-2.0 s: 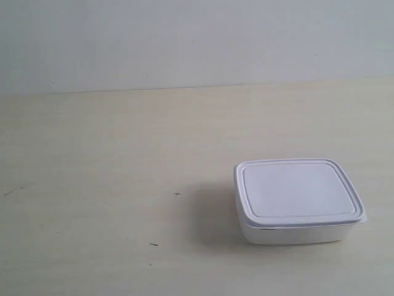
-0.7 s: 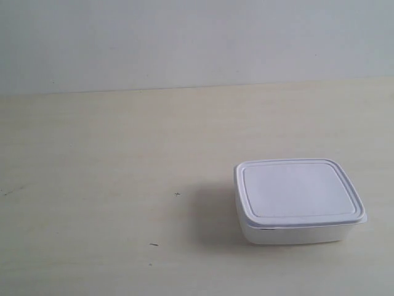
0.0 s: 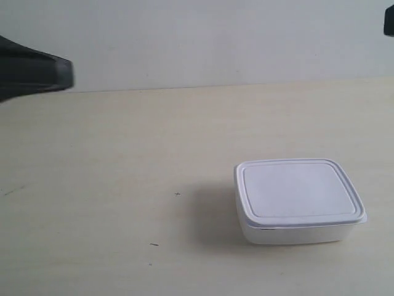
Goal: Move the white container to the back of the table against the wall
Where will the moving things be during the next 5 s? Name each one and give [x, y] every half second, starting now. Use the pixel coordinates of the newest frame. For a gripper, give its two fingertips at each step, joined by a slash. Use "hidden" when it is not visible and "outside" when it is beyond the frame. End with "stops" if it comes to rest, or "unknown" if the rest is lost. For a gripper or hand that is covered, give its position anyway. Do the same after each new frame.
white lidded container: [299, 201] [299, 201] [299, 201] [299, 201] [299, 201] [298, 199] [292, 179] [286, 165] [279, 152] [270, 135] [267, 127]
robot's left gripper: [75, 74]/[75, 74] [254, 206]/[255, 206] [282, 254]/[283, 254] [296, 262]/[297, 262] [296, 263]/[297, 263] [283, 246]/[284, 246] [257, 215]/[258, 215] [254, 195]/[254, 195] [248, 185]/[249, 185] [242, 163]/[243, 163] [240, 157]/[240, 157]
robot's right gripper: [382, 25]/[383, 26] [378, 117]/[379, 117] [349, 226]/[350, 226] [350, 249]/[350, 249] [336, 247]/[337, 247] [332, 237]/[332, 237] [309, 215]/[309, 215] [296, 199]/[296, 199] [284, 181]/[284, 181] [270, 159]/[270, 159] [263, 148]/[264, 148]

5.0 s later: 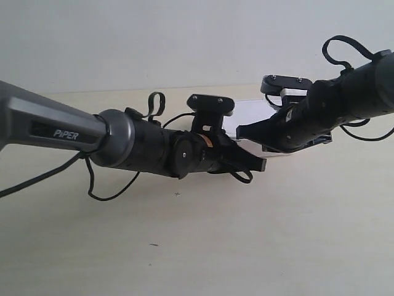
white lidded container: [267, 127] [266, 121] [266, 115] [262, 109] [256, 102] [251, 96] [246, 92] [242, 89] stops
robot's left gripper: [240, 157]/[240, 157] [248, 149]/[249, 149] [245, 142]/[246, 142] [231, 124]/[232, 124] [232, 123]/[232, 123] [224, 131]/[224, 131] [224, 131]/[224, 131] [224, 130]/[224, 131] [223, 135]/[223, 135] [219, 140]/[219, 140] [201, 104]/[201, 104]
robot's right gripper: [263, 148]/[264, 148] [274, 142]/[274, 142] [273, 132]/[274, 132] [266, 126]/[267, 126] [261, 123]/[261, 123] [256, 115]/[256, 116] [251, 108]/[252, 108] [242, 101]/[242, 101] [244, 103]/[244, 103] [256, 102]/[257, 102] [274, 79]/[274, 79]

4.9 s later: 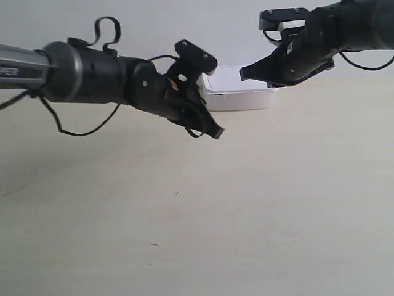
robot's left gripper: [207, 117]/[207, 118] [134, 39]/[134, 39] outside outside outside outside outside outside outside outside outside
robot's right gripper: [269, 86]/[269, 86] [341, 9]/[341, 9] outside outside outside outside outside outside outside outside outside

